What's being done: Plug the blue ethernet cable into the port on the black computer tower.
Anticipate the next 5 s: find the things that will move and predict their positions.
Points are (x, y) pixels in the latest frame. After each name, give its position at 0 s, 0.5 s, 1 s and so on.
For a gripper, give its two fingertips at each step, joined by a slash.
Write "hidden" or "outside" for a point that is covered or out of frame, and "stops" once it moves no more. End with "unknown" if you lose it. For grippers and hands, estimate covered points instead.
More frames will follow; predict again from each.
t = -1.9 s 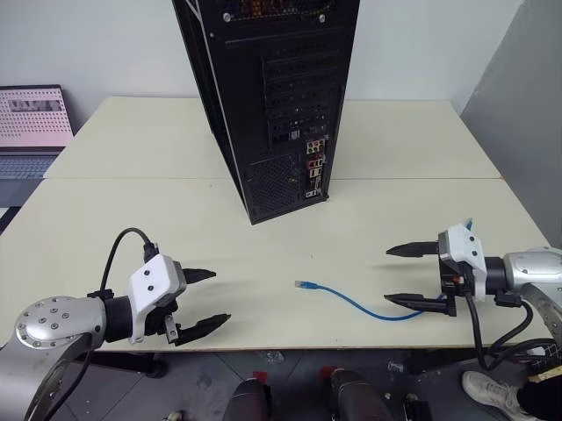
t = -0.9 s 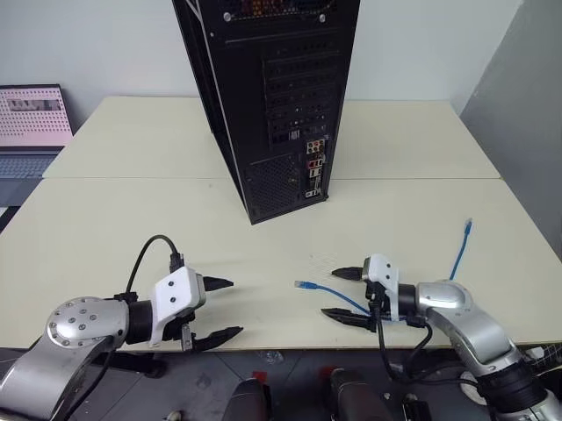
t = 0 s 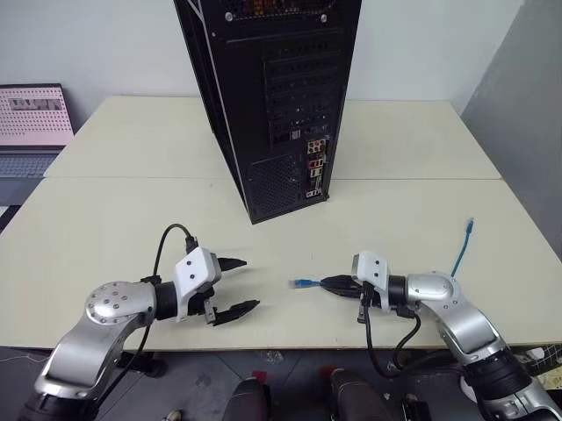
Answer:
blue ethernet cable: (393, 277) (383, 273) (381, 273) (382, 273) (385, 273) (386, 270) stops
left gripper: (247, 262)/(260, 302) (277, 257)/(285, 298) (286, 263)/(289, 290) (289, 270)/(288, 281) (297, 265)/(295, 276) (299, 256)/(295, 268) stops
right gripper: (321, 281)/(320, 285) (309, 276)/(309, 281) (306, 276)/(306, 281) (307, 273)/(307, 283) (315, 253)/(312, 280) (309, 250)/(299, 273) (304, 252)/(294, 275) (302, 253)/(292, 275) (302, 253)/(292, 275) (302, 252)/(293, 272) (303, 251)/(295, 269)

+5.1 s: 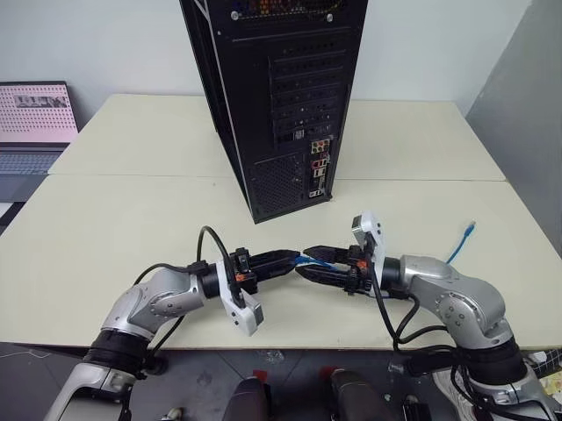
blue ethernet cable: (385, 268) (386, 269) (388, 268) (395, 254) (393, 239) (392, 236) stops
left gripper: (300, 253)/(295, 266) (300, 251)/(296, 263) (293, 238)/(296, 258) (268, 211)/(292, 237) (256, 178)/(286, 209) (254, 171)/(284, 202) (249, 169)/(283, 199) (249, 169)/(282, 200) stops
right gripper: (303, 251)/(295, 268) (301, 253)/(298, 262) (305, 246)/(303, 252) (327, 207)/(324, 211) (335, 177)/(330, 181) (332, 172)/(327, 175) (327, 174)/(323, 177) stops

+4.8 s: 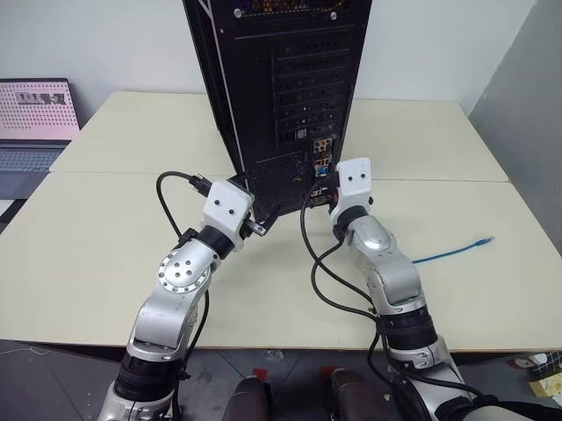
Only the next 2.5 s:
left gripper: (249, 171)/(280, 203) (249, 171)/(280, 204) (249, 171)/(280, 204) (249, 172)/(279, 205) (244, 184)/(272, 214) (233, 194)/(259, 222)
right gripper: (327, 172)/(322, 175) (327, 169)/(323, 173) (324, 167)/(320, 171) (323, 167)/(316, 172) (340, 168)/(320, 183) (366, 172)/(338, 196)

